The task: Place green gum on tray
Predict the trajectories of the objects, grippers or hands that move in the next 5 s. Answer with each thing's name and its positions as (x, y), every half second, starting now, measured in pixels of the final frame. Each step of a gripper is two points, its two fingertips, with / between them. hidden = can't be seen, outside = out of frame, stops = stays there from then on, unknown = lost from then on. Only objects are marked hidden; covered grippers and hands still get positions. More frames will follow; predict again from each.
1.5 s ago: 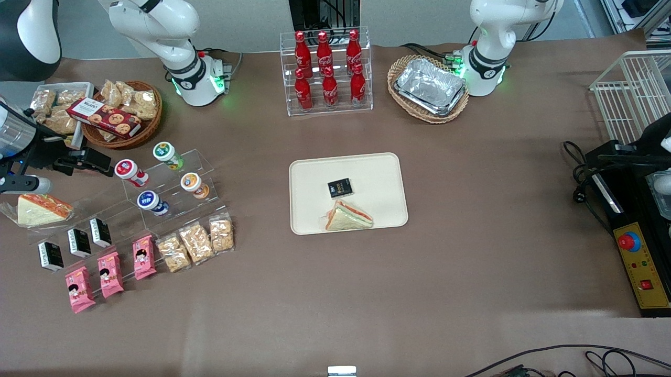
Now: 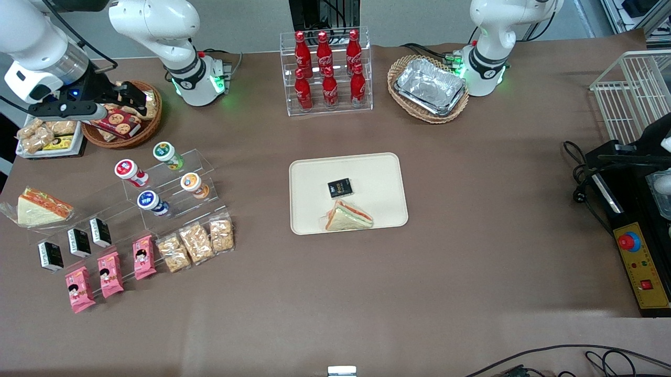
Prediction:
green gum bottle: (168, 155) (168, 155) (168, 155) (168, 155) (168, 155) (167, 156) (162, 149) (152, 129) (202, 110) (270, 129) (294, 161)
gripper: (109, 114)/(145, 113) (124, 136)/(157, 133) (140, 147)/(170, 145) (148, 153)/(176, 150) (152, 153)/(178, 151) (159, 154)/(176, 152) (147, 151)/(166, 149) (118, 125)/(140, 121) (189, 102)/(213, 99) (261, 119)/(281, 118) (284, 157)/(302, 157)

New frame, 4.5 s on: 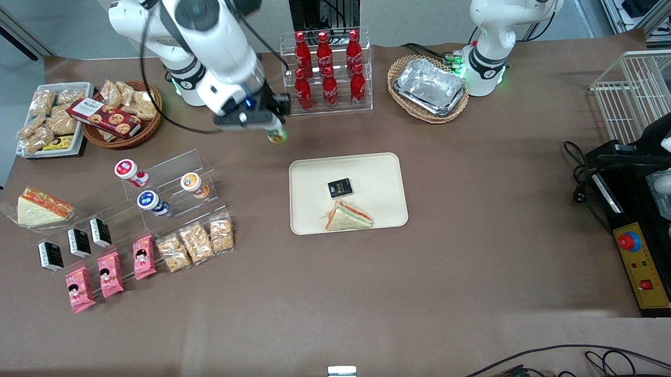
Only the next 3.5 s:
green gum bottle: (275, 131) (294, 161) hidden (306, 171) stops
gripper: (263, 123)/(284, 122) (286, 158)/(304, 159) (297, 168)/(313, 168) (298, 169)/(314, 169) (296, 170)/(314, 171) (288, 172)/(314, 174) (258, 163)/(290, 168) (150, 157)/(187, 162)

